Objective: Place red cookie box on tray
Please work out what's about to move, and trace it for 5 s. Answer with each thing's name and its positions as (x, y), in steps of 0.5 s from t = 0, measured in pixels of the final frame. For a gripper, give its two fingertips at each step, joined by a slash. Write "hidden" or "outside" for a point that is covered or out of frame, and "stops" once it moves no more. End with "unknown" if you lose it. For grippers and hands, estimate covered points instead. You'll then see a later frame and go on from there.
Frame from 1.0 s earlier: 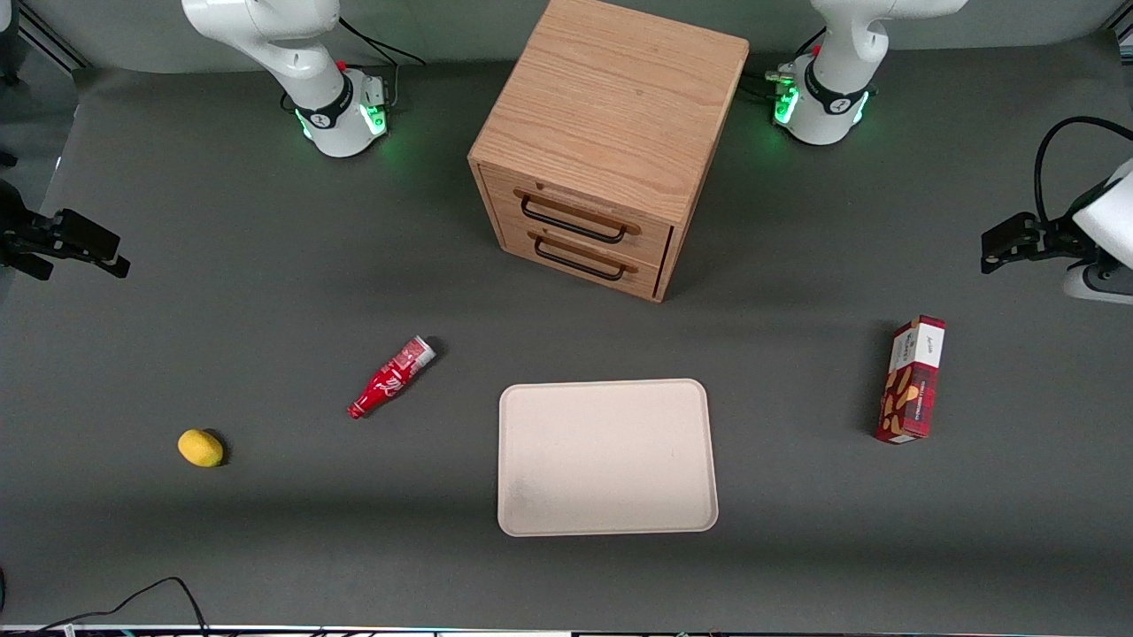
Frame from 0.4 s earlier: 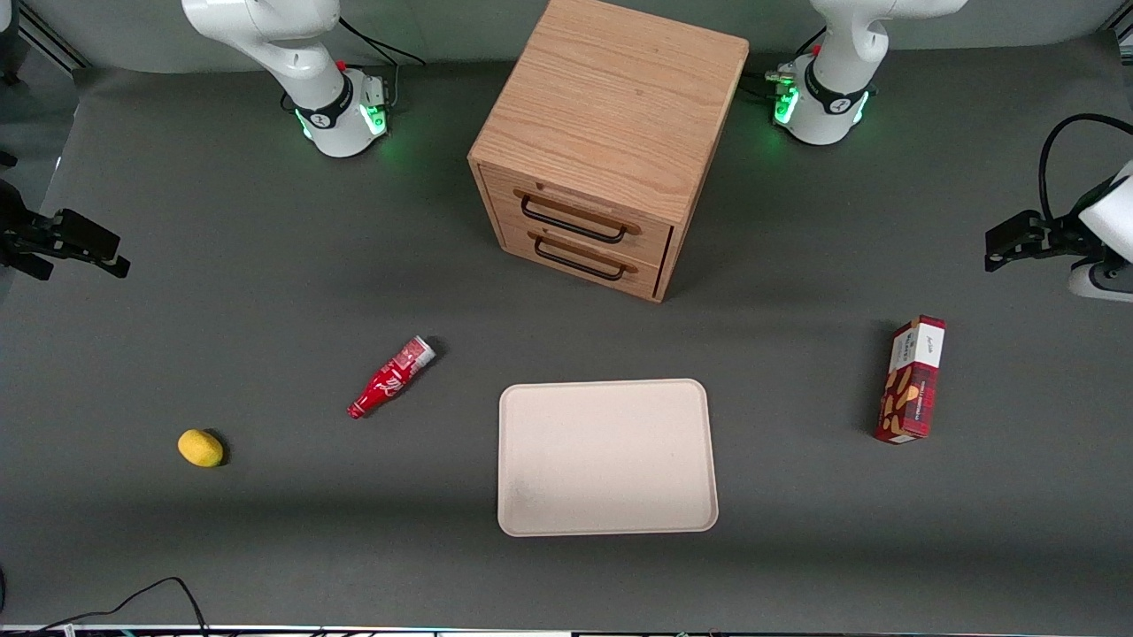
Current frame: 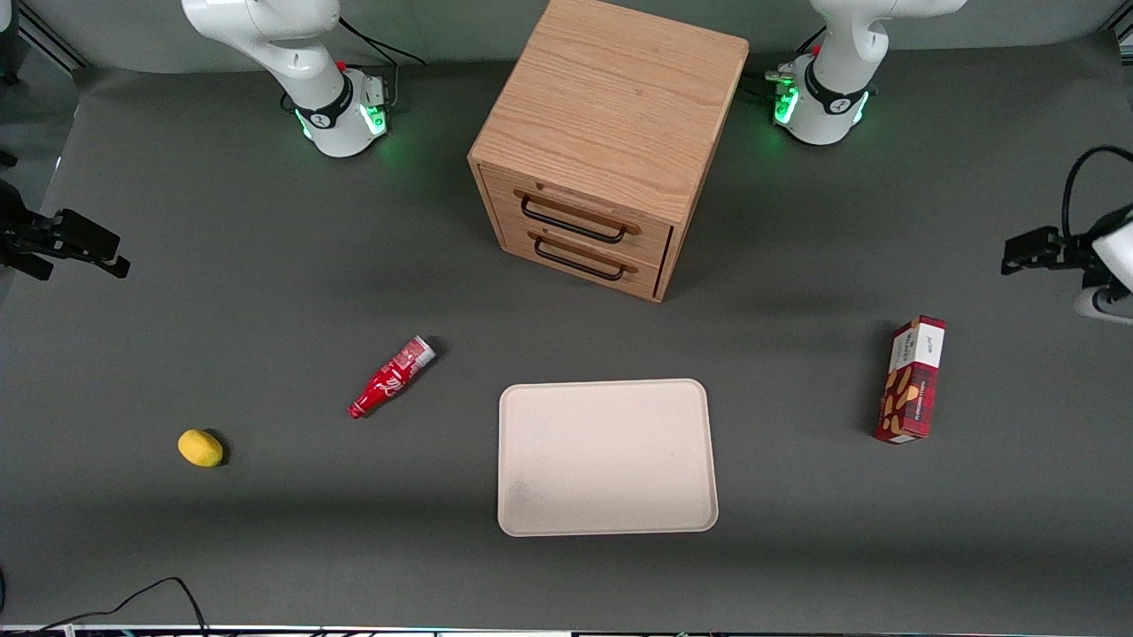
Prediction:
red cookie box: (912, 379) (912, 379) (912, 379) (912, 379) (912, 379) (912, 379) (910, 379) (913, 373) (960, 336) (910, 346) (763, 398)
gripper: (1005, 269)/(1080, 283) (973, 324)/(1037, 341) (936, 342)/(994, 360) (914, 366)/(970, 383) (890, 371)/(942, 387) (889, 371)/(941, 387) (902, 378)/(920, 384) (902, 376)/(921, 382) (948, 334)/(969, 341) (926, 339)/(949, 346) (734, 407)/(755, 407)

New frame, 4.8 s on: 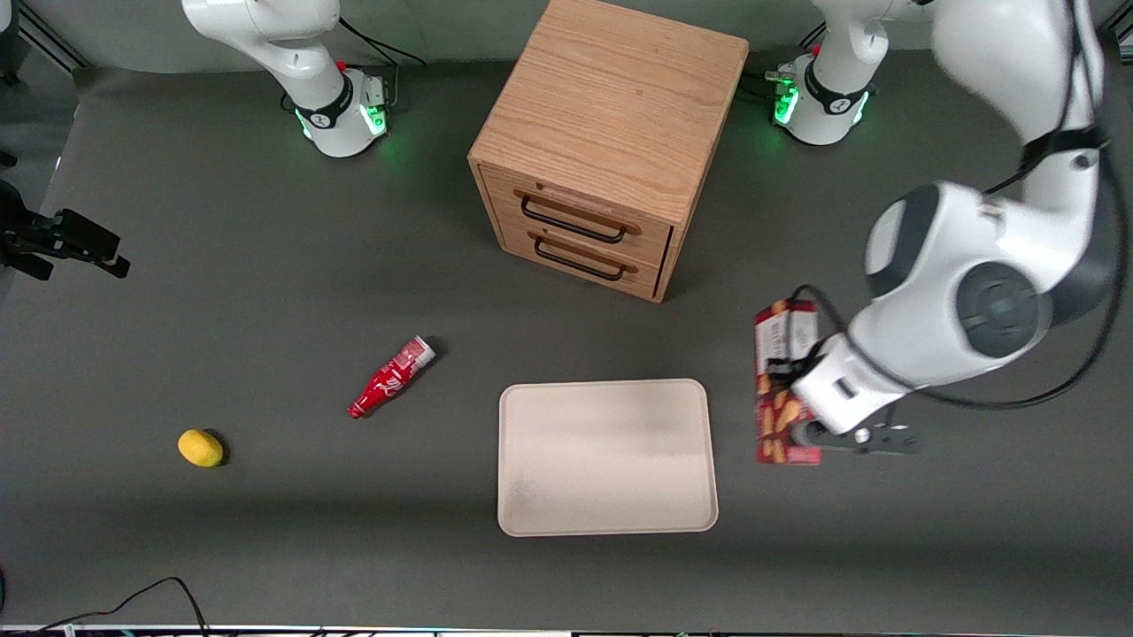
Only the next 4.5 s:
red cookie box: (790, 382) (717, 425) (687, 450) (684, 457) stops
gripper: (791, 379)/(813, 382) (680, 434)/(699, 433) (679, 453)/(698, 452) (674, 459)/(692, 458) (664, 461)/(702, 459) (660, 459)/(712, 456) (702, 428)/(762, 425) (793, 399)/(861, 402) (920, 331)/(991, 338) (972, 271)/(1044, 278)

